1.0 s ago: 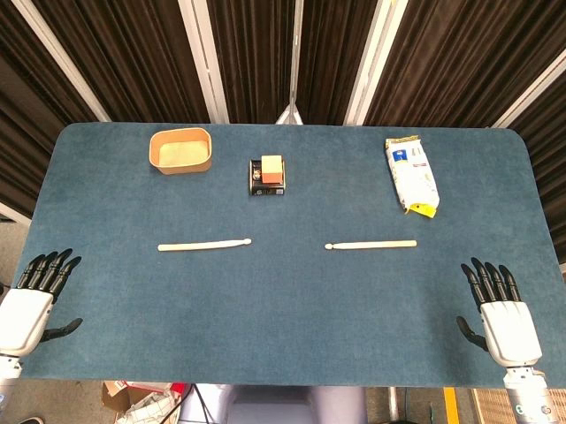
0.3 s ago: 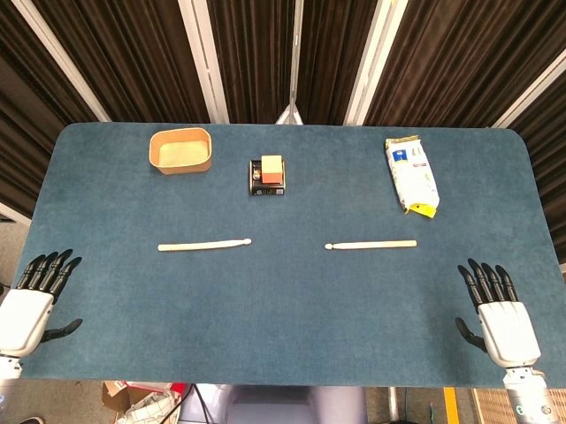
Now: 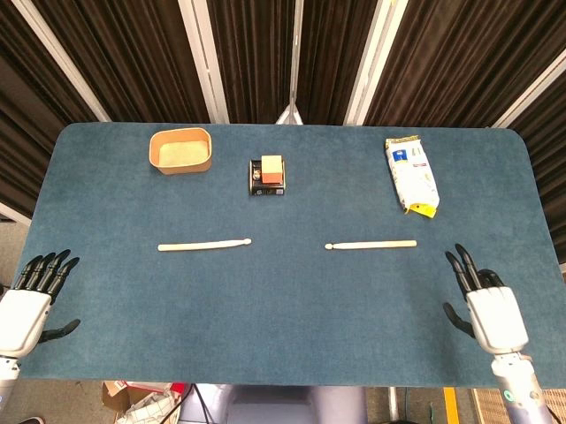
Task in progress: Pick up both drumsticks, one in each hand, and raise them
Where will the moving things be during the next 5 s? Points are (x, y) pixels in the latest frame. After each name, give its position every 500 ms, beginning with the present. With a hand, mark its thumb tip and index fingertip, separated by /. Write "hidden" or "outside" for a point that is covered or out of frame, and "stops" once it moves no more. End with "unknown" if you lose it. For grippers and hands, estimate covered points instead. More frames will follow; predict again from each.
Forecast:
wooden drumstick: (371, 245) (371, 245) (371, 245) (371, 245) (371, 245) (371, 245) (371, 245) (369, 248) (356, 244) stops
left hand: (79, 321)/(78, 259) (77, 321)/(76, 259) (78, 321)/(78, 259) (80, 320)/(80, 258) (81, 319)/(81, 257) (81, 319)/(81, 257) (81, 319)/(81, 257) (82, 319)/(83, 258) (92, 307)/(96, 245) (119, 265)/(131, 207) (164, 253)/(171, 228)
right hand: (445, 304)/(447, 253) (411, 272)/(405, 246) (395, 259)/(390, 232) (391, 256)/(386, 230) (390, 254)/(386, 230) (390, 252)/(386, 230) (396, 251)/(392, 231) (398, 254)/(394, 234) (385, 254)/(384, 240) (379, 252)/(381, 242) (380, 251)/(382, 242)

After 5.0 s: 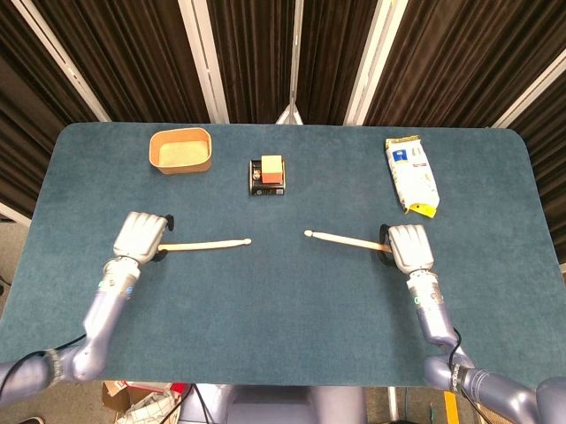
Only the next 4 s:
wooden drumstick: (204, 245) (204, 245) (204, 245) (204, 245) (209, 235) (229, 226) (264, 222) (278, 218) (280, 212)
wooden drumstick: (353, 242) (354, 240) (355, 241) (357, 240) (356, 241) (348, 233) (334, 216) (326, 204) (323, 204)
left hand: (164, 253)/(171, 228) (187, 252)/(193, 232) (188, 253)/(195, 235) (189, 252)/(193, 239) (195, 247)/(196, 237) (213, 239)/(214, 227) (243, 234)/(246, 221) (258, 229)/(261, 216) (260, 224)/(261, 211)
right hand: (380, 251)/(382, 242) (381, 251)/(383, 242) (382, 251)/(384, 242) (384, 251)/(386, 242) (383, 251)/(385, 242) (374, 244)/(377, 234) (359, 229)/(364, 219) (349, 220)/(354, 210) (346, 220)/(351, 211)

